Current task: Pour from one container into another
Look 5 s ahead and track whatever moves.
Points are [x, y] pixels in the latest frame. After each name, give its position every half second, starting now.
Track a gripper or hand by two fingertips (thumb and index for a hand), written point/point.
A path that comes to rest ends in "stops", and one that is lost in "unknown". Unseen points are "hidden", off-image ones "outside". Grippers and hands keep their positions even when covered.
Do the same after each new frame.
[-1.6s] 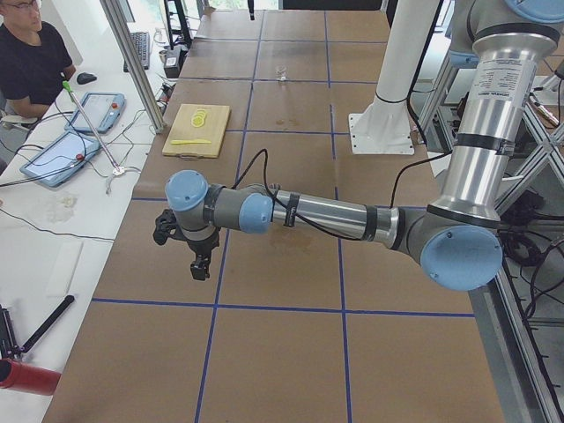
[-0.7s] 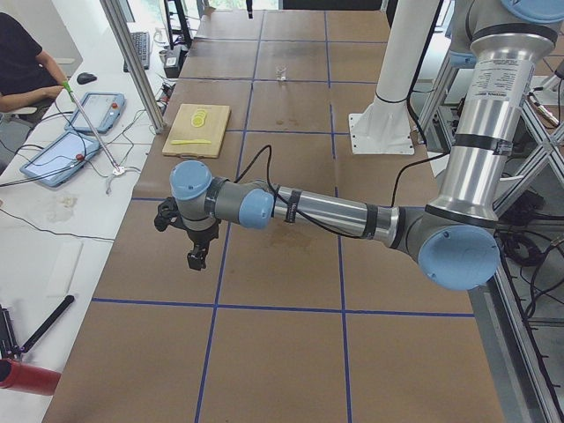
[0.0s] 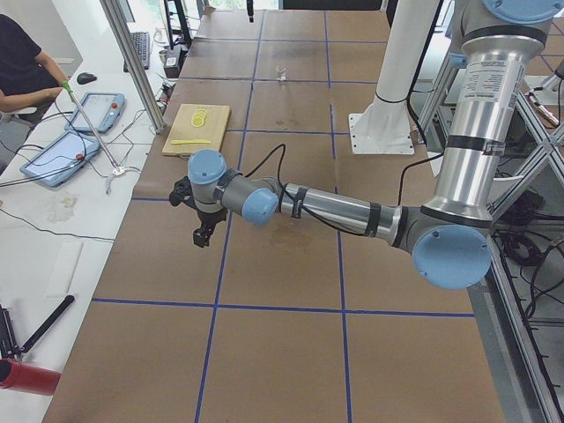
robot's left gripper: [206, 246]/[221, 222] [227, 198]/[240, 181] [249, 183]/[260, 163] [261, 188]/[268, 166] [274, 191]/[278, 171] [281, 197]/[284, 178] [281, 201]/[284, 183] [281, 207]/[283, 188] [277, 208]/[279, 189] stops

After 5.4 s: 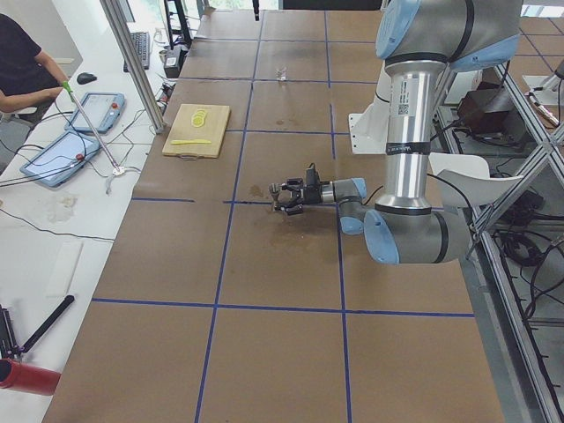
steel jigger: [275, 198] [275, 198] [275, 198] [274, 197] [274, 194] [274, 185] [274, 176] [274, 168] stops
robot's left gripper: [274, 208]/[275, 190] [272, 208]/[273, 191] [269, 207]/[270, 194] [268, 203]/[269, 195] [268, 200]/[269, 196] [267, 194]/[268, 190] [267, 177]/[268, 173] [267, 173]/[268, 169] stops
robot's right gripper: [257, 21]/[256, 15] [256, 21]/[255, 15] [256, 21]/[255, 15] [256, 21]/[255, 15] [256, 21]/[255, 15] [256, 21]/[255, 15] [258, 29]/[256, 24] [269, 49]/[268, 45] [281, 58]/[280, 52] [293, 67]/[292, 58] [295, 76]/[294, 66]

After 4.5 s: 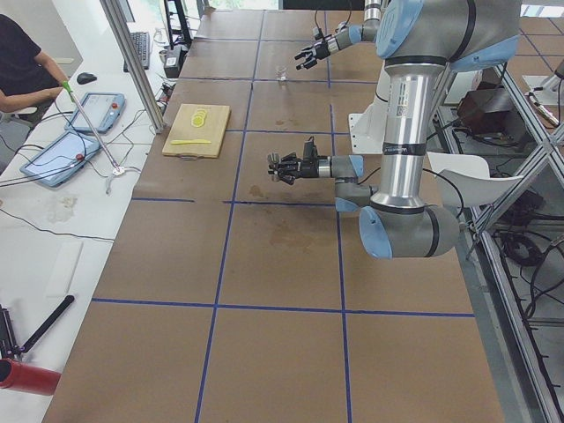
steel jigger: [274, 167] [274, 166] [275, 166] [275, 165] [275, 165] [275, 164] [275, 162] [275, 160] [276, 153] [277, 143] [278, 134]
robot's left gripper: [268, 172]/[269, 168] [268, 170]/[269, 166] [268, 169]/[269, 165] [268, 169]/[269, 164] [268, 168]/[269, 164] [268, 168]/[269, 164] [268, 167]/[269, 162] [268, 164]/[269, 160] [271, 161]/[273, 157] [272, 147]/[273, 143] [272, 143]/[274, 140]
robot's right gripper: [293, 68]/[292, 59] [295, 76]/[294, 67] [293, 78]/[292, 69] [287, 78]/[287, 68] [280, 80]/[281, 70] [275, 80]/[277, 71] [273, 78]/[275, 72] [273, 77]/[273, 71] [272, 75]/[272, 70] [269, 79]/[268, 74] [270, 83]/[268, 77]

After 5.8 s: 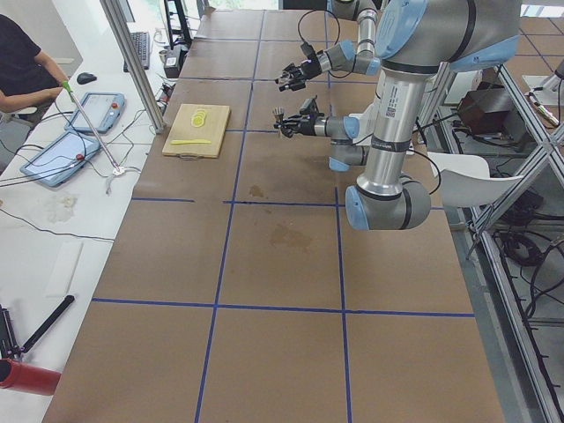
steel jigger: [279, 123] [280, 121] [280, 119] [280, 115] [280, 112] stops
robot's left gripper: [274, 126]/[276, 123] [275, 125]/[277, 122] [275, 122]/[277, 119] [275, 120]/[277, 117] [275, 115]/[277, 113] [275, 113]/[277, 110] stops
robot's right gripper: [276, 88]/[273, 81] [274, 87]/[271, 79] [272, 85]/[268, 77] [272, 84]/[268, 75] [272, 85]/[268, 76] [272, 86]/[267, 76] [272, 87]/[267, 76] [271, 86]/[266, 75] [269, 84]/[264, 73] stops

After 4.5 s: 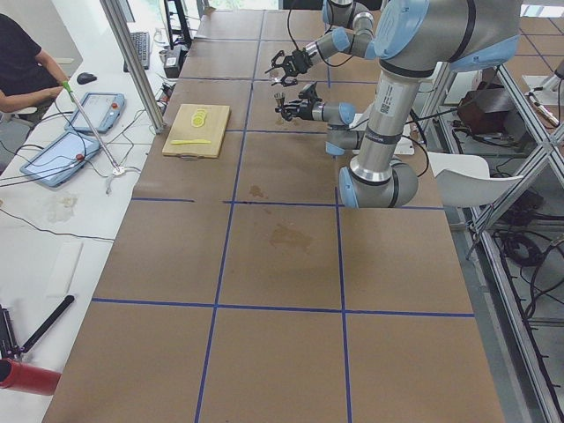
steel jigger: [280, 108] [280, 108] [280, 108] [280, 108] [280, 108] [280, 108] [280, 108] [280, 110] [279, 119] [280, 149] [281, 180]
small clear glass cup: [275, 76] [274, 75] [274, 75] [273, 74] [273, 74] [273, 74] [273, 74] [273, 72] [272, 69] stops
hand on the right: [63, 85]/[68, 86] [63, 85]/[68, 86] [55, 74]/[59, 78] [46, 61]/[50, 67] outside outside outside [1, 15]/[2, 9] [1, 16]/[3, 10] [1, 20]/[2, 12] [22, 42]/[23, 38]
robot's left gripper: [275, 110]/[277, 108] [275, 110]/[278, 108] [276, 110]/[278, 108] [276, 110]/[278, 108] [276, 110]/[278, 108] [276, 110]/[278, 108] [276, 110]/[278, 108] [274, 110]/[277, 107] [273, 121]/[275, 119] [273, 151]/[275, 147] [275, 183]/[277, 179]
robot's right gripper: [268, 83]/[262, 72] [267, 81]/[261, 70] [266, 79]/[260, 68] [266, 79]/[260, 68] [266, 79]/[260, 68] [266, 78]/[260, 68] [265, 78]/[259, 67] [264, 78]/[260, 67] [265, 75]/[262, 65] stops

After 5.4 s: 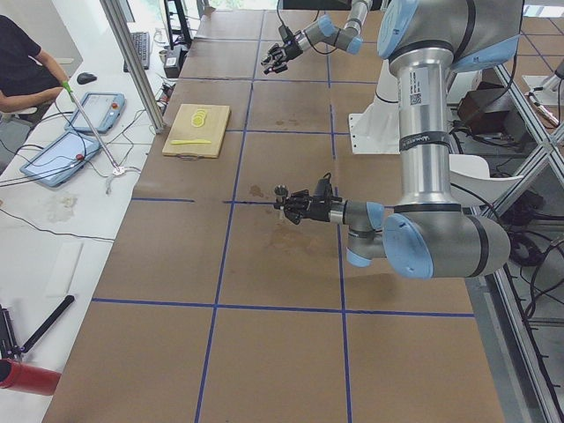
steel jigger: [282, 203] [287, 216] [295, 222] [298, 223] [297, 223] [296, 223] stops
robot's left gripper: [274, 205]/[276, 201] [280, 219]/[281, 215] [290, 225]/[291, 220] [291, 226]/[293, 221] [292, 226]/[293, 221] [290, 226]/[291, 221] stops

